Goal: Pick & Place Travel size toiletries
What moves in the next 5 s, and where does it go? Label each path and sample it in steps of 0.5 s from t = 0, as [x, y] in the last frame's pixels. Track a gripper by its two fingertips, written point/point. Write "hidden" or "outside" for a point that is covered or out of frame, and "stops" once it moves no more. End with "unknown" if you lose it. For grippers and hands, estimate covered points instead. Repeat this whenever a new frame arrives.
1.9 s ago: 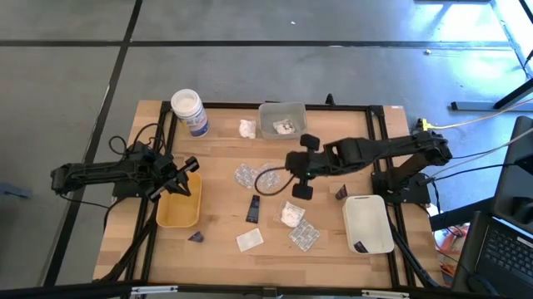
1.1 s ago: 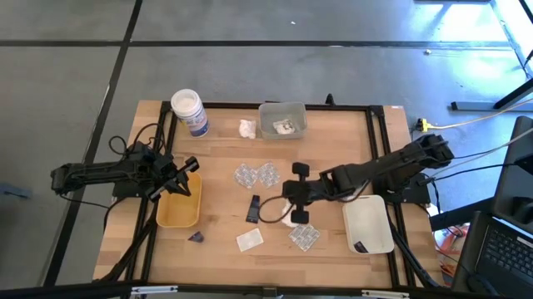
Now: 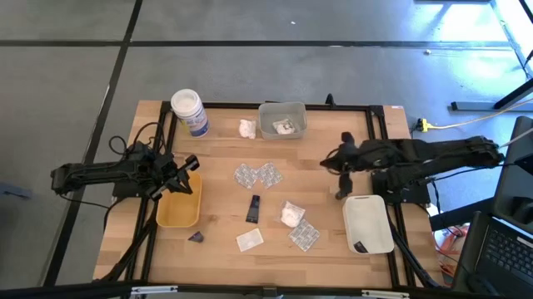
robot's left gripper: [192, 193]/[191, 193] [192, 192]/[191, 193] [193, 191]/[193, 191] [201, 165]/[200, 165] [218, 147]/[218, 147] [248, 134]/[249, 141] [247, 141]/[249, 146] [243, 150]/[247, 156] [243, 161]/[247, 166] [241, 166]/[245, 172] [234, 168]/[240, 174]
robot's right gripper: [320, 164]/[320, 164] [331, 161]/[331, 159] [330, 161]/[330, 160] stops

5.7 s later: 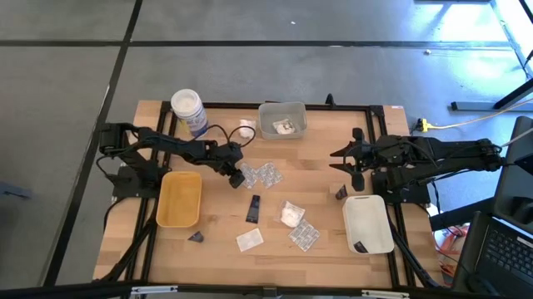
silver blister pack: [247, 175] [248, 176] [249, 177] [249, 177] [248, 177] [242, 178] [237, 178] [228, 181] [206, 192] [194, 194] [192, 189]
robot's left gripper: [237, 173]/[242, 180] [238, 175]/[243, 181] [238, 176]/[242, 180] [239, 175]/[241, 178] [239, 176]/[240, 176] [238, 178]/[238, 178] [231, 180]/[231, 180] [220, 180]/[220, 180] [199, 192]/[199, 192] [181, 194]/[181, 194] [184, 189]/[184, 189]

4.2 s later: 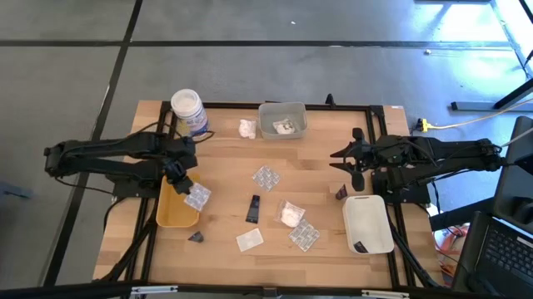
silver blister pack: [197, 196] [192, 192] [190, 187] [182, 185] [175, 190] [171, 200] [174, 199] [180, 196] [183, 197] stops
robot's left gripper: [189, 194]/[189, 194] [183, 191]/[183, 191] [184, 188]/[184, 188] [173, 181]/[173, 181] [172, 195]/[172, 195] [164, 202]/[164, 202] [164, 200]/[164, 200] [176, 199]/[176, 199] [181, 197]/[184, 200] [178, 199]/[184, 205] [185, 197]/[191, 203]

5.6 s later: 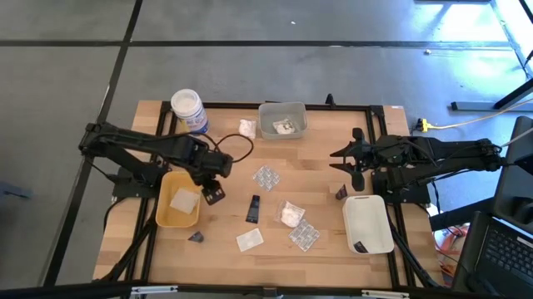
robot's left gripper: [213, 185]/[216, 192] [246, 183]/[245, 192] [270, 175]/[267, 185] [273, 181]/[270, 190] [275, 189]/[272, 198] [274, 191]/[271, 199] [270, 192]/[268, 200] [254, 188]/[253, 196] [246, 184]/[246, 192] [242, 196]/[240, 204] [251, 198]/[249, 206]

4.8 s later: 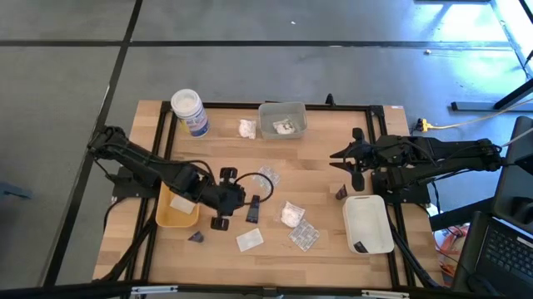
robot's left gripper: [242, 198]/[241, 206] [265, 186]/[262, 195] [268, 161]/[266, 169] [237, 159]/[236, 164] [211, 157]/[210, 162] [206, 157]/[206, 162] stops
robot's right gripper: [329, 164]/[330, 157] [329, 164]/[329, 156] [322, 155]/[324, 147] [321, 152]/[323, 145] [317, 159]/[319, 153] [330, 174]/[331, 173] [346, 174]/[346, 174] [346, 184]/[347, 183] [342, 184]/[350, 179] [343, 187]/[350, 182] [345, 193]/[352, 189]

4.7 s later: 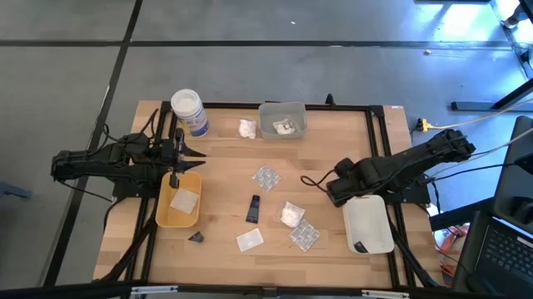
robot's right gripper: [347, 189]/[354, 185] [345, 193]/[351, 189] [342, 191]/[349, 187] [343, 192]/[350, 188] [346, 197]/[351, 194] [343, 196]/[348, 192] [345, 194]/[348, 192] [347, 194]/[347, 194] [345, 190]/[345, 189] [351, 204]/[351, 204] [368, 221]/[368, 221]

